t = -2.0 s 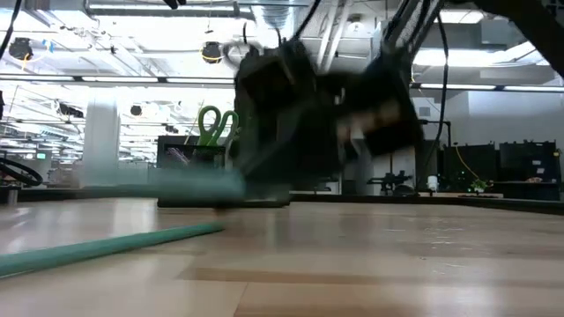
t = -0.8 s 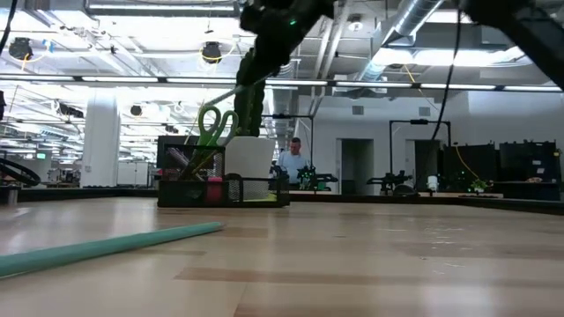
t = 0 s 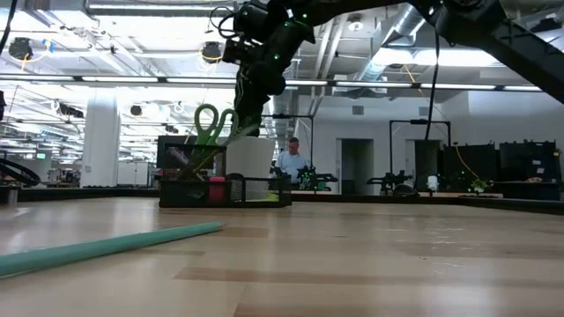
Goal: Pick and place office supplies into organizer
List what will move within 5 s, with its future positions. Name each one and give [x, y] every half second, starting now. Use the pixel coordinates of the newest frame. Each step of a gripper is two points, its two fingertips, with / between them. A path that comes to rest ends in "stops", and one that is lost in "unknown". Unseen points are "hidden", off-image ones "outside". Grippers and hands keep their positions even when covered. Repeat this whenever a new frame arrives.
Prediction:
robot's right gripper: [233, 122]/[232, 122] [245, 111]/[243, 110] [260, 110]/[260, 110] [233, 118]/[233, 118] [230, 100]/[230, 100] outside outside outside outside [135, 110]/[99, 108] [166, 255]/[131, 251]

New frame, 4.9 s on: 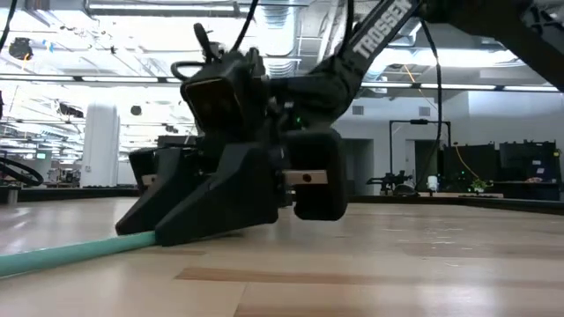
teal pen: [107, 247] [100, 232] [127, 188] [206, 103] [236, 82] [239, 99] [225, 123] [218, 137] stops
robot's left gripper: outside outside outside outside outside outside outside outside outside [126, 7]/[129, 2] [141, 66]/[141, 55]
robot's right gripper: [161, 239]/[127, 235] [160, 301]/[147, 298] [139, 130]/[136, 132] [231, 65]/[231, 65] [263, 65]/[263, 65] [249, 99]/[248, 99] [238, 118]/[237, 118] [224, 114]/[221, 111] [261, 35]/[257, 35] outside outside/[431, 0]

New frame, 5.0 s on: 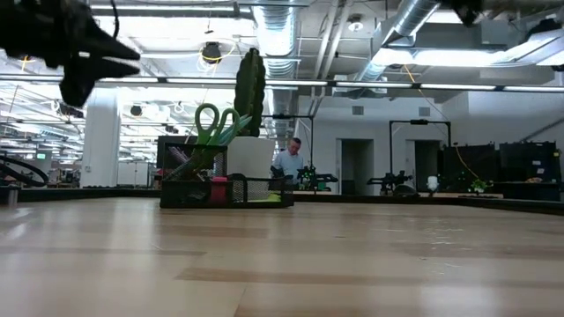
robot's left gripper: [141, 66]/[141, 55] [142, 94]/[143, 84] [142, 97]/[143, 89] stops
robot's right gripper: outside/[431, 0] [428, 57]/[428, 62] [423, 108]/[424, 113] [422, 118]/[423, 122] stops

